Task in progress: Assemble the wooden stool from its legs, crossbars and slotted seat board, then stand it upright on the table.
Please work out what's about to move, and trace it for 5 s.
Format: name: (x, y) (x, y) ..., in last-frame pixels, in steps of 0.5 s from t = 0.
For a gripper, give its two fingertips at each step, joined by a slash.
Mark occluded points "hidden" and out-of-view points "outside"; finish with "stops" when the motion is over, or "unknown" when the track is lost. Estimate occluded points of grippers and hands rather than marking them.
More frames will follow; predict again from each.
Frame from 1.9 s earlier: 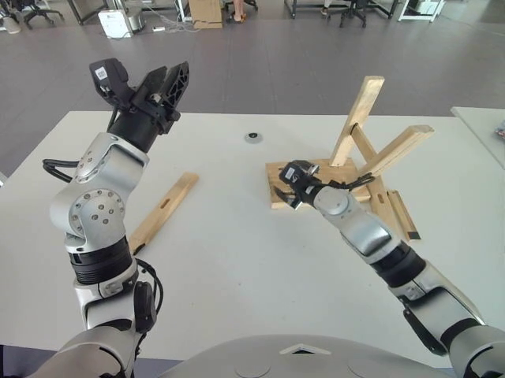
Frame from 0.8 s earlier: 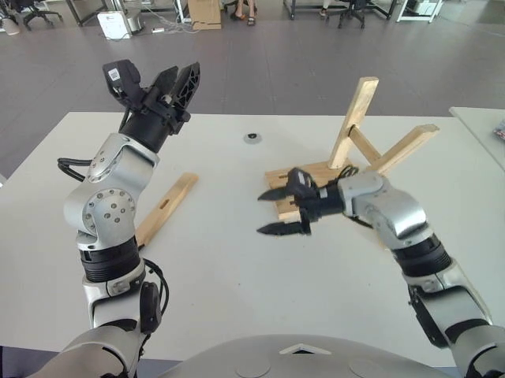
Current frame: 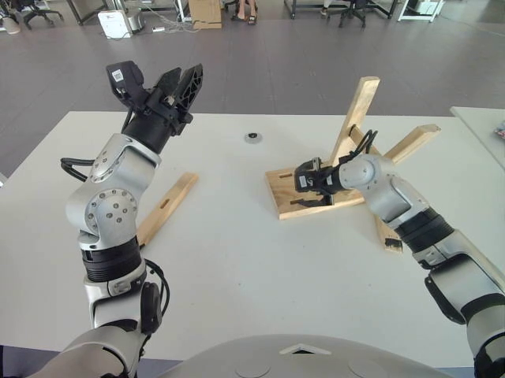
wooden stool seat with two legs and a crossbar: (341, 164) (334, 187) (334, 196) (331, 197) (330, 197) (328, 196) (314, 186) (275, 173) (267, 171) stops
slotted wooden leg: (384, 207) (385, 207) (387, 208) (384, 208) (378, 207) (373, 204) (378, 205) stops
short wooden crossbar: hidden hidden (407, 217) (403, 215) (402, 215) (402, 215) (402, 215) hidden (403, 216) (405, 217) (399, 208)
left gripper: (201, 64)/(181, 67) (203, 66)/(182, 70) (203, 68)/(182, 72) (194, 90)/(173, 90) (194, 103)/(172, 100) (197, 104)/(176, 102) (200, 106)/(180, 104) (199, 105)/(178, 103) (185, 106)/(162, 106) (181, 107)/(158, 107) (188, 102)/(165, 102)
right gripper: (294, 202)/(296, 171) (297, 236)/(286, 206) (376, 59)/(379, 43) (397, 161)/(404, 140) (391, 220)/(402, 197) (371, 209)/(387, 187) (345, 193)/(362, 172) (319, 176)/(340, 158) (368, 180)/(395, 170) (393, 197)/(413, 193) (392, 204)/(402, 203)

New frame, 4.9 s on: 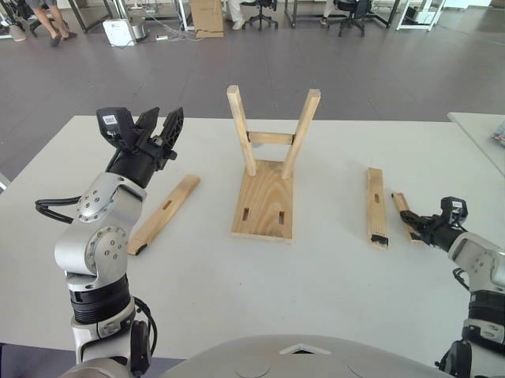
short wooden crossbar: (408, 217) (362, 169) (316, 121) (271, 73) (252, 79) (234, 85) (172, 111) (141, 156) (154, 180) (153, 186) (153, 186)
left gripper: (182, 107)/(159, 107) (213, 80)/(191, 81) (243, 53)/(224, 54) (274, 25)/(257, 28) (250, 31)/(234, 34) (225, 37)/(212, 40) (163, 67)/(152, 67) (141, 123)/(134, 121) (156, 152)/(150, 149) (154, 158)/(148, 156) (155, 160)/(149, 158)
right gripper: (401, 213)/(411, 213) (356, 171)/(368, 166) (311, 129)/(325, 119) (266, 87)/(282, 72) (260, 94)/(277, 76) (253, 101)/(273, 80) (254, 106)/(281, 80) (261, 107)/(293, 79) (263, 106)/(296, 80) stops

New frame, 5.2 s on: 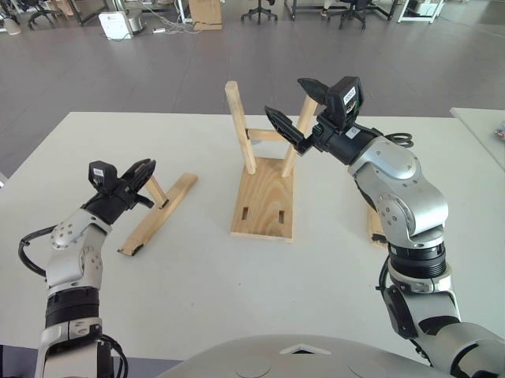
slotted wooden leg: (159, 214) (158, 215) (158, 216) (157, 217) (167, 165) (177, 114) (232, 101) (267, 117) (268, 132) (292, 147) (311, 162)
short wooden crossbar: (153, 187) (153, 187) (153, 188) (152, 189) (135, 137) (117, 86) (157, 70) (195, 80) (205, 97) (245, 128) (270, 155)
left gripper: (155, 161)/(149, 159) (159, 176)/(151, 174) (163, 191)/(153, 190) (166, 206)/(155, 205) (172, 169)/(158, 165) (178, 133)/(161, 126) (222, 133)/(206, 121) (251, 150)/(237, 136) (248, 168)/(237, 152) (223, 202)/(211, 188) (215, 222)/(201, 206)
right gripper: (264, 106)/(297, 80) (264, 106)/(298, 80) (264, 105)/(298, 80) (264, 105)/(298, 80) (279, 79)/(307, 66) (294, 53)/(316, 53) (297, 42)/(295, 51) (296, 59)/(284, 67) (290, 84)/(291, 85) (301, 115)/(308, 109) (312, 144)/(316, 131)

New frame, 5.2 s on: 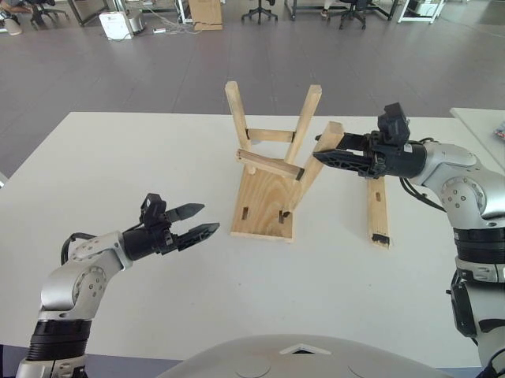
slotted wooden leg: (312, 168) (310, 172) (308, 175) (306, 178) stops
slotted wooden leg: (378, 206) (378, 206) (378, 206) (378, 206) (377, 206) (375, 206) (377, 206) (377, 207) (392, 180) (400, 129) (343, 73)
short wooden crossbar: (270, 165) (266, 169) (264, 174) (263, 180) stops
left gripper: (219, 224)/(204, 206) (220, 224)/(205, 206) (221, 226)/(206, 207) (223, 227)/(208, 208) (224, 229)/(209, 209) (231, 230)/(216, 210) (233, 231)/(217, 211) (233, 232)/(215, 214) (210, 193)/(194, 184) (193, 114)/(180, 113) (257, 9)/(234, 4)
right gripper: (312, 154)/(315, 138) (309, 158)/(311, 141) (307, 164)/(308, 146) (304, 170)/(305, 152) (304, 178)/(304, 158) (299, 188)/(300, 170) (330, 195)/(343, 178) (354, 188)/(375, 179) (372, 164)/(392, 160) (380, 112)/(398, 106) (327, 56)/(340, 39)

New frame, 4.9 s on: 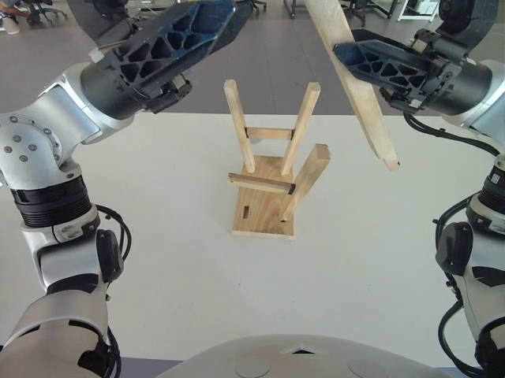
slotted wooden leg: (351, 71) (310, 81) (304, 88) (295, 95) (288, 98) (274, 103) (235, 114) (175, 140) (190, 169) (207, 172) (212, 173)
left gripper: (251, 6)/(229, 0) (280, 22)/(254, 20) (281, 12)/(256, 11) (284, 7)/(259, 8) (286, 22)/(260, 19) (272, 40)/(247, 33) (231, 64)/(207, 53) (171, 120)/(150, 102) (183, 159)/(167, 136) (197, 160)/(181, 138) (200, 160)/(184, 139)
right gripper: (333, 49)/(347, 33) (301, 83)/(311, 61) (293, 83)/(303, 61) (285, 85)/(295, 62) (281, 96)/(289, 71) (281, 105)/(284, 81) (287, 95)/(284, 71) (289, 77)/(291, 51) (285, 84)/(290, 57) (282, 92)/(287, 66) (281, 95)/(286, 68)

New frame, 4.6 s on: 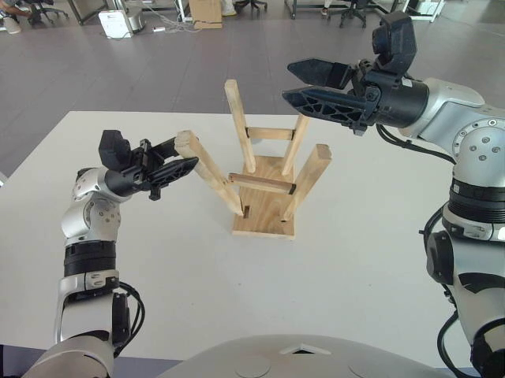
wooden stool seat with two legs and a crossbar: (267, 169) (269, 168) (270, 166) (273, 165) (277, 169) (286, 174) (293, 178) stops
slotted wooden leg: (305, 181) (307, 180) (309, 179) (314, 178) (321, 183) (333, 192) (343, 198) (347, 198) (348, 200) (347, 200) (351, 192)
slotted wooden leg: (209, 172) (212, 173) (215, 174) (222, 172) (230, 175) (242, 182) (249, 187) (252, 191) (252, 195) (252, 195) (259, 193)
short wooden crossbar: (262, 183) (263, 182) (264, 180) (269, 180) (275, 185) (285, 194) (293, 199) (296, 200) (297, 203) (297, 204) (303, 198)
left gripper: (199, 159)/(182, 137) (201, 161)/(185, 139) (203, 162)/(187, 142) (210, 161)/(196, 137) (220, 164)/(209, 138) (235, 173)/(226, 146) (243, 181)/(236, 152) (247, 191)/(239, 164) (235, 214)/(232, 186) (228, 216)/(223, 183) (231, 214)/(222, 182)
right gripper: (282, 94)/(286, 67) (281, 96)/(286, 68) (281, 98)/(286, 69) (274, 100)/(279, 70) (273, 112)/(280, 84) (269, 124)/(279, 100) (272, 95)/(289, 68) (267, 113)/(292, 90) (282, 101)/(308, 73) (313, 139)/(329, 101) (332, 160)/(348, 116)

